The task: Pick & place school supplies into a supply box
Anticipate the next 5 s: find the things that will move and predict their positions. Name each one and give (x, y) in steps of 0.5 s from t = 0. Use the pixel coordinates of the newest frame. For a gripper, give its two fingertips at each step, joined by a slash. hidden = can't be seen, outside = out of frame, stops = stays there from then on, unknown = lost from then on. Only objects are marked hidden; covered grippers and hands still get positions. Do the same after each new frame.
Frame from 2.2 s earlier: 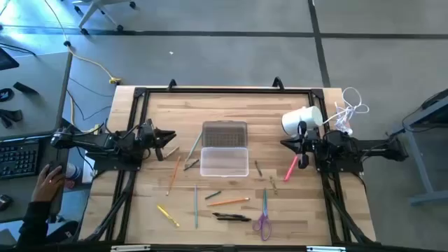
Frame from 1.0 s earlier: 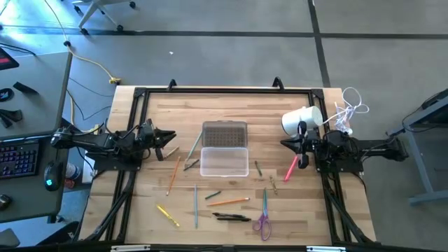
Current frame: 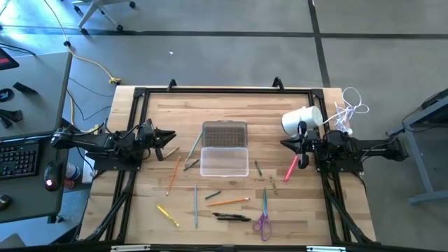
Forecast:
robot's left gripper: (175, 132)/(176, 135) (175, 132)/(176, 135) (175, 132)/(176, 135) (175, 132)/(176, 135) (174, 128)/(175, 131) (174, 127)/(175, 130) (174, 123)/(176, 125) (170, 117)/(172, 119) (169, 117)/(171, 120) (175, 123)/(177, 126) (173, 127)/(176, 130)
robot's right gripper: (281, 142)/(281, 142) (281, 142)/(281, 142) (281, 142)/(281, 142) (281, 142)/(281, 142) (281, 142)/(281, 142) (282, 139)/(282, 139) (287, 135)/(287, 135) (304, 125)/(304, 125) (301, 120)/(301, 120) (293, 114)/(293, 114) (292, 113)/(292, 113)

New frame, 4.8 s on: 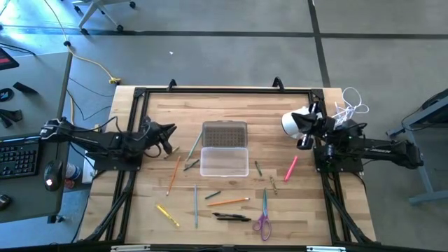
beige crayon: (171, 153) (171, 153) (171, 153) (171, 153) (171, 153) (171, 153) (171, 152) (173, 151) (176, 149) (185, 140) (199, 127)
robot's left gripper: (175, 125)/(177, 127) (174, 134)/(176, 136) (177, 142)/(178, 144) (175, 147)/(177, 150) (175, 150)/(176, 153) (174, 148)/(175, 150) (175, 148)/(176, 151) (175, 148)/(177, 150) (177, 147)/(177, 148) (188, 140)/(189, 141) (207, 124)/(208, 126)

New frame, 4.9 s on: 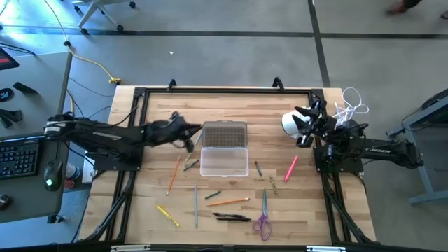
beige crayon: (199, 127) hidden hidden hidden hidden (220, 155) stops
robot's left gripper: (203, 125)/(203, 127) (219, 127)/(220, 129) (229, 136)/(229, 138) (229, 151)/(229, 154) (225, 147)/(226, 152) (212, 132)/(212, 136) (170, 109)/(171, 110) (173, 124)/(174, 125) (181, 141)/(184, 145) (182, 148)/(185, 151) (186, 148)/(189, 151)
robot's right gripper: (292, 114)/(294, 107) (292, 114)/(295, 107) (292, 114)/(295, 107) (291, 114)/(294, 108) (290, 116)/(292, 109) (268, 118)/(270, 112) (241, 120)/(243, 114) (239, 121)/(242, 115) (239, 121)/(242, 115) (239, 120)/(241, 114) (240, 124)/(242, 118)

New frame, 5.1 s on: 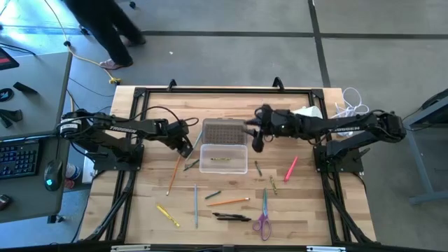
dark green crayon: (258, 169) (258, 169) hidden hidden hidden hidden (231, 160) (231, 164) (229, 170) stops
robot's left gripper: (186, 147)/(189, 149) (187, 141)/(191, 144) (190, 141)/(193, 144) (190, 141)/(193, 144) (190, 141)/(193, 144) (190, 141)/(193, 144) (190, 141)/(193, 144) (191, 140)/(194, 142) (198, 141)/(200, 143) (189, 146)/(192, 149) (192, 144)/(195, 147)
robot's right gripper: (241, 130)/(243, 125) (255, 151)/(258, 147) (254, 164)/(257, 159) (256, 167)/(259, 163) (258, 166)/(259, 164) (255, 163)/(255, 163) (229, 160)/(230, 159) (230, 160)/(231, 158) (229, 171)/(230, 166) (230, 175)/(230, 170) (229, 175)/(229, 170)

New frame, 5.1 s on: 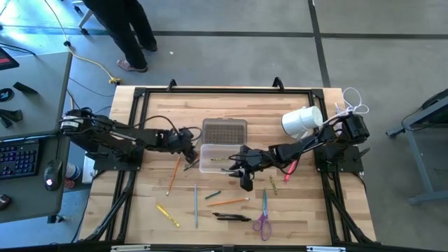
beige crayon: (220, 159) (220, 159) (221, 157) (224, 154) (227, 150) stops
clear plastic supply box: (224, 146) (224, 146) (225, 145) (228, 143) (231, 141) stops
dark green crayon: (229, 170) (229, 170) hidden hidden hidden (239, 149) stops
black crayon: (191, 165) (191, 165) (191, 165) (191, 165) (191, 165) (191, 165) hidden hidden hidden (198, 175) (199, 176)
robot's left gripper: (193, 144)/(196, 148) (194, 142)/(197, 145) (194, 139)/(198, 141) (194, 141)/(198, 143) (197, 140)/(201, 142) (195, 140)/(199, 142) (195, 139)/(199, 141) (195, 141)/(196, 142) (199, 141)/(200, 142) (201, 144)/(202, 144) (201, 151)/(202, 152)
robot's right gripper: (229, 175)/(229, 170) (229, 175)/(229, 170) (229, 177)/(229, 172) (231, 176)/(231, 171) (245, 165)/(247, 161) (243, 164)/(244, 159) (242, 158)/(243, 153) (243, 152)/(244, 146) (241, 149)/(241, 143) stops

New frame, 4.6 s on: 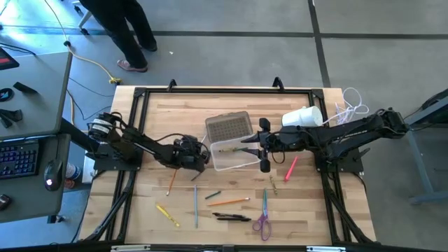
light blue pencil: (196, 148) (193, 153) (191, 157) stops
pink marker: (290, 169) (290, 169) (290, 169) (290, 169) hidden hidden hidden hidden hidden (253, 155) (239, 152)
robot's left gripper: (201, 145)/(202, 146) (202, 153)/(203, 153) (218, 151)/(218, 151) (211, 155)/(212, 156) (207, 155)/(208, 156) (207, 155)/(207, 156) (206, 148)/(207, 149) (207, 148)/(208, 149) (211, 148)/(211, 149) (218, 145)/(219, 146) (217, 143)/(218, 145)
robot's right gripper: (241, 149)/(241, 142) (241, 149)/(241, 143) (241, 149)/(241, 143) (243, 160)/(242, 154) (255, 169)/(255, 163) (284, 167)/(285, 162) (289, 178)/(288, 173) (289, 180)/(288, 174) (277, 176)/(277, 175) (245, 149)/(245, 148) (232, 150)/(233, 148)

